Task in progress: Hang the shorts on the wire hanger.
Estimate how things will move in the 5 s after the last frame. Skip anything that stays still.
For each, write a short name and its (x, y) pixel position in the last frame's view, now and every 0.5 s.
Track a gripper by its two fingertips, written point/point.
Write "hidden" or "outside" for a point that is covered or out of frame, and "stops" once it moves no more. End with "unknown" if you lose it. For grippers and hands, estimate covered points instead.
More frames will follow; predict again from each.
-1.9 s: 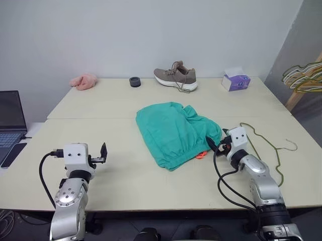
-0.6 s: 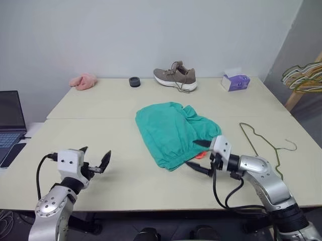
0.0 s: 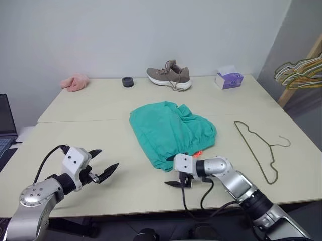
teal shorts: (170, 134) (169, 132) (162, 130) (158, 131) (158, 134) (159, 133) (164, 123) (135, 77) (139, 113) (150, 155) (154, 166)
olive green wire hanger: (262, 149) (260, 149) (250, 144) (239, 140) (233, 138) (236, 139) (243, 140) (236, 139) (231, 139) (239, 142) (244, 143)
left gripper: (102, 150)/(119, 163) (104, 146)/(121, 159) (121, 133)/(134, 149) (130, 134)/(137, 150) (130, 143)/(131, 150) (124, 136)/(123, 137) (119, 106)/(118, 108) (75, 57)/(76, 59) (100, 132)/(101, 135) (108, 194)/(109, 197) (119, 198)/(122, 213)
right gripper: (164, 182)/(166, 159) (165, 164)/(166, 161) (172, 153)/(173, 150) (177, 147)/(180, 143) (182, 149)/(185, 143) (188, 141)/(190, 136) (187, 105)/(188, 102) (179, 80)/(180, 78) (182, 131)/(182, 129) (193, 172)/(193, 169) (206, 190)/(198, 173)

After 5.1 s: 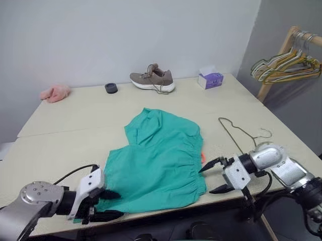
teal shorts: (154, 166) (149, 165) (145, 166) (142, 166) (141, 166) (141, 166) (138, 168) (134, 170) stops
olive green wire hanger: (245, 143) (241, 142) (235, 139) (231, 137) (228, 134) (225, 129) (200, 122) (176, 115) (167, 121) (164, 124) (162, 130)
left gripper: (121, 196)/(124, 214) (136, 176)/(138, 199) (144, 148)/(150, 170) (147, 128)/(156, 149) (135, 122)/(147, 139) (125, 115)/(139, 129) (131, 120)/(143, 134) (137, 125)/(146, 139) (141, 137)/(146, 149) (143, 145)/(143, 147) (138, 147)/(138, 149)
right gripper: (209, 192)/(198, 172) (221, 139)/(232, 120) (230, 142)/(243, 129) (235, 147)/(246, 137) (238, 144)/(244, 137) (240, 140)/(242, 137) (217, 125)/(218, 122) (194, 109)/(194, 107) (186, 112)/(187, 110) (188, 119)/(190, 112) (201, 138)/(207, 115)

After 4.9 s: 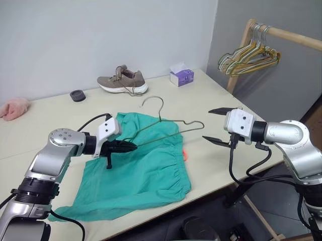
teal shorts: (134, 170) (134, 170) (134, 170) (134, 170) (134, 170) (133, 171) (131, 170) (131, 167) (129, 165) (134, 158) (134, 156)
olive green wire hanger: (162, 129) (164, 135) (166, 142) (176, 147) (205, 150) (217, 157) (211, 157) (211, 158) (206, 161) (208, 154) (213, 152)
left gripper: (137, 146)/(137, 148) (139, 149)/(139, 151) (142, 152)/(142, 154) (141, 144)/(144, 155) (131, 135)/(137, 150) (134, 138)/(139, 158) (134, 137)/(139, 157) (133, 137)/(139, 157) (129, 137)/(136, 156) (124, 133)/(133, 151) (118, 130)/(129, 144)
right gripper: (202, 136)/(208, 111) (198, 144)/(202, 129) (194, 152)/(195, 147) (200, 164)/(201, 162) (225, 176)/(225, 174) (233, 187)/(233, 185) (227, 188)/(228, 186) (218, 189)/(219, 187) (213, 193)/(214, 190) (209, 183)/(210, 181) (218, 182)/(218, 180)

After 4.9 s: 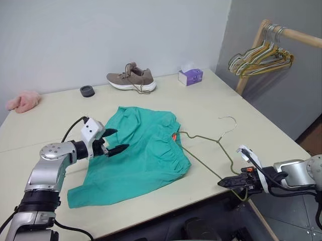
teal shorts: (134, 156) (133, 156) (133, 156) (133, 156) (133, 154) (131, 155) (128, 160) (127, 162) stops
olive green wire hanger: (212, 153) (218, 147) (206, 144) (197, 143) (190, 131) (174, 124) (162, 130) (159, 134) (158, 138) (160, 127) (159, 110)
left gripper: (118, 131)/(129, 145) (116, 129)/(129, 141) (117, 129)/(129, 141) (118, 129)/(129, 142) (115, 128)/(128, 141) (116, 107)/(130, 123) (131, 115)/(136, 137) (135, 131)/(137, 144) (137, 146)/(137, 148) (135, 141)/(135, 143) (137, 130)/(137, 132)
right gripper: (217, 184)/(218, 182) (219, 174)/(220, 172) (210, 172)/(210, 170) (201, 169)/(201, 167) (193, 157)/(194, 155) (188, 150)/(189, 148) (186, 149)/(186, 147) (185, 148)/(186, 146) (186, 147)/(187, 144) (219, 157)/(220, 134) (169, 160)/(180, 146)

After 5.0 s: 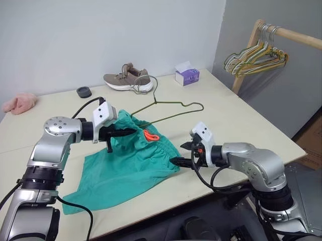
teal shorts: (125, 164) (129, 164) (134, 165) (136, 166) (137, 167) (138, 167) (139, 166) (139, 163) (138, 163) (139, 164) (141, 166)
olive green wire hanger: (159, 110) (155, 116) (150, 121) (146, 127) (143, 132) (141, 137) (140, 142) (141, 145) (142, 146) (144, 147) (146, 148)
left gripper: (137, 130)/(137, 132) (131, 138)/(131, 139) (126, 145)/(126, 147) (120, 150)/(120, 152) (117, 151)/(117, 153) (116, 149)/(116, 150) (114, 146)/(114, 147) (111, 148)/(111, 149) (114, 155)/(114, 156) (118, 158)/(118, 160) (121, 159)/(121, 161)
right gripper: (169, 160)/(180, 146) (176, 151)/(183, 142) (183, 142)/(186, 138) (187, 138)/(188, 135) (188, 139)/(189, 137) (190, 144)/(191, 141) (192, 149)/(193, 146) (187, 148)/(188, 145) (178, 147)/(179, 135) (177, 151)/(180, 130) (177, 151)/(181, 138)

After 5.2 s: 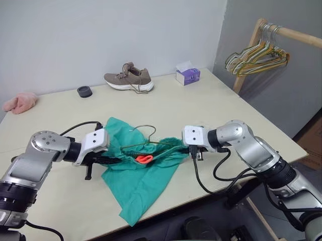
teal shorts: (141, 167) (147, 168) (165, 163) (216, 149) (268, 136) (307, 126) (305, 133) (303, 140) (305, 161) (306, 188) (309, 206)
olive green wire hanger: (147, 149) (156, 148) (188, 136) hidden hidden hidden hidden hidden hidden hidden hidden
left gripper: (122, 160)/(122, 161) (127, 138)/(131, 152) (108, 117)/(117, 128) (141, 115)/(149, 130) (174, 112)/(182, 133) (201, 107)/(209, 132) (205, 107)/(214, 133) (210, 107)/(218, 133) (171, 116)/(185, 135) (106, 132)/(128, 138) (80, 137)/(105, 137)
right gripper: (178, 151)/(182, 141) (185, 155)/(186, 153) (209, 156)/(209, 154) outside outside outside outside outside outside (185, 124)/(200, 114) (183, 124)/(199, 114)

